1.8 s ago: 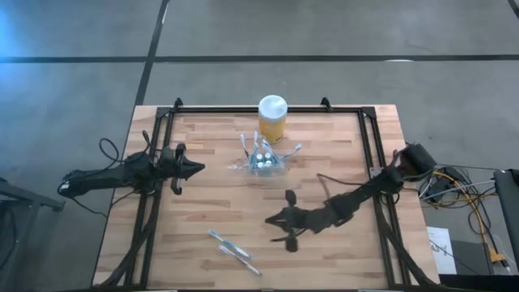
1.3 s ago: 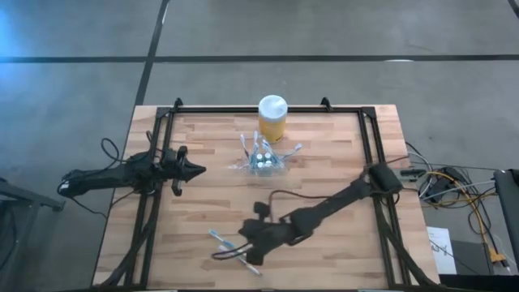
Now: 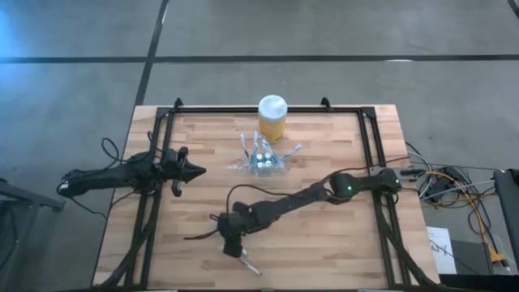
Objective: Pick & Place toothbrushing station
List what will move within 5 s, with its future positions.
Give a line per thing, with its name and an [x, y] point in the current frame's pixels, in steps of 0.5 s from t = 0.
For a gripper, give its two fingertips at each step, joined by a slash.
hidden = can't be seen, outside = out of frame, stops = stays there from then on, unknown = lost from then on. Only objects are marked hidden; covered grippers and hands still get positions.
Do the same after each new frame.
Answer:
blue and white toothbrush: [230, 244] hidden [238, 235] [268, 229] [283, 205] [279, 194] [270, 191] [266, 187] stops
robot's left gripper: [207, 172]/[207, 173] [207, 172]/[207, 173] [207, 172]/[207, 173] [207, 172]/[207, 173] [205, 180]/[205, 181] [206, 174]/[206, 175] [215, 165]/[213, 177] [234, 160]/[231, 178] [259, 174]/[255, 194] [270, 176]/[267, 195] [268, 180]/[266, 193]
robot's right gripper: [227, 236]/[230, 227] [232, 229]/[232, 228] [232, 228]/[232, 228] [260, 227]/[260, 227] [279, 206]/[279, 205] [276, 189]/[276, 189] [259, 189]/[259, 189] [259, 185]/[259, 185] stops

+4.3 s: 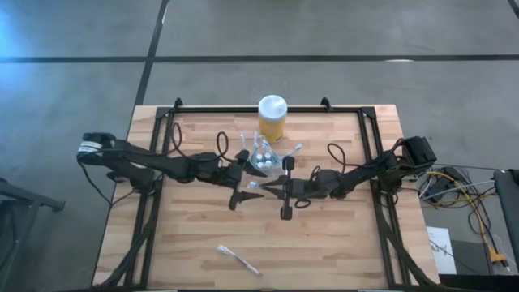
blue and white toothbrush: [266, 187] [266, 187] [255, 184] [236, 181] [217, 178] [201, 172] [196, 172] [207, 178] [224, 176] [236, 167] [245, 160]
robot's left gripper: [267, 175]/[264, 194] [268, 177]/[265, 194] [267, 184]/[266, 190] [264, 187]/[264, 188] [226, 179]/[226, 180] [209, 176]/[209, 177] [203, 172]/[203, 173] [214, 182]/[214, 183] [233, 174]/[233, 175] [244, 154]/[245, 155] [251, 163]/[251, 164]
robot's right gripper: [260, 185]/[260, 185] [260, 185]/[260, 185] [260, 185]/[260, 185] [262, 187]/[262, 185] [284, 187]/[284, 182] [297, 180]/[297, 178] stops

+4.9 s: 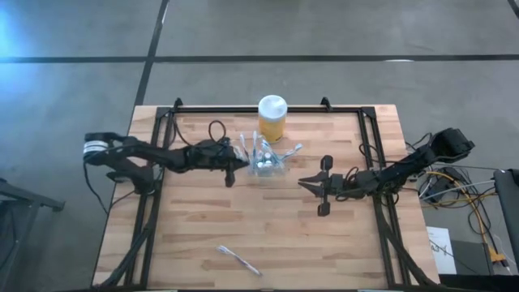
robot's left gripper: [250, 162]/[251, 163] [250, 161]/[251, 164] [243, 154]/[244, 164] [224, 152]/[224, 163] [209, 166]/[209, 167] [207, 170]/[207, 170] [204, 169]/[204, 170] stops
robot's right gripper: [298, 182]/[298, 180] [298, 182]/[298, 180] [298, 182]/[298, 180] [298, 183]/[298, 181] [298, 190]/[298, 188] [286, 205]/[286, 203] [254, 226]/[254, 225] [239, 248]/[241, 244] [233, 259]/[239, 249] [237, 263]/[242, 252] [256, 236]/[261, 227]

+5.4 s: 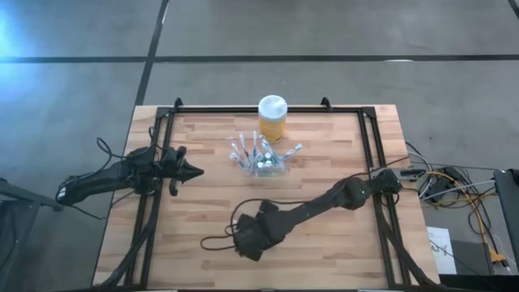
white and gray toothbrush: hidden hidden hidden [262, 221] [282, 203] [301, 185] [313, 172] [314, 169] [316, 166] [302, 159] [287, 155]
robot's left gripper: [204, 173]/[204, 173] [204, 173]/[204, 174] [204, 173]/[204, 174] [204, 173]/[204, 173] [204, 172]/[204, 173] [204, 172]/[204, 173] [204, 166]/[204, 167] [204, 163]/[204, 164] stops
robot's right gripper: [254, 232]/[258, 223] [250, 237]/[255, 225] [254, 233]/[256, 225] [251, 225]/[251, 225] [249, 214]/[249, 213] [287, 179]/[287, 178] [315, 172]/[315, 172] [325, 172]/[325, 171] [325, 163]/[325, 162] [297, 152]/[297, 151] [285, 151]/[285, 150]

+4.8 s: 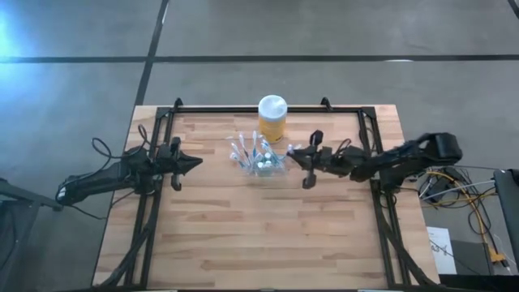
white and gray toothbrush: [290, 156] [281, 153] [276, 155] stops
robot's right gripper: [288, 151]/[288, 151] [279, 150]/[280, 150] [276, 153]/[276, 153] [273, 157]/[273, 157] [272, 157]/[275, 151] [286, 155]/[288, 147] [314, 155]/[314, 154] [329, 158]/[329, 157] [337, 154]/[337, 154] [331, 156]/[331, 156] [331, 156]/[331, 156]

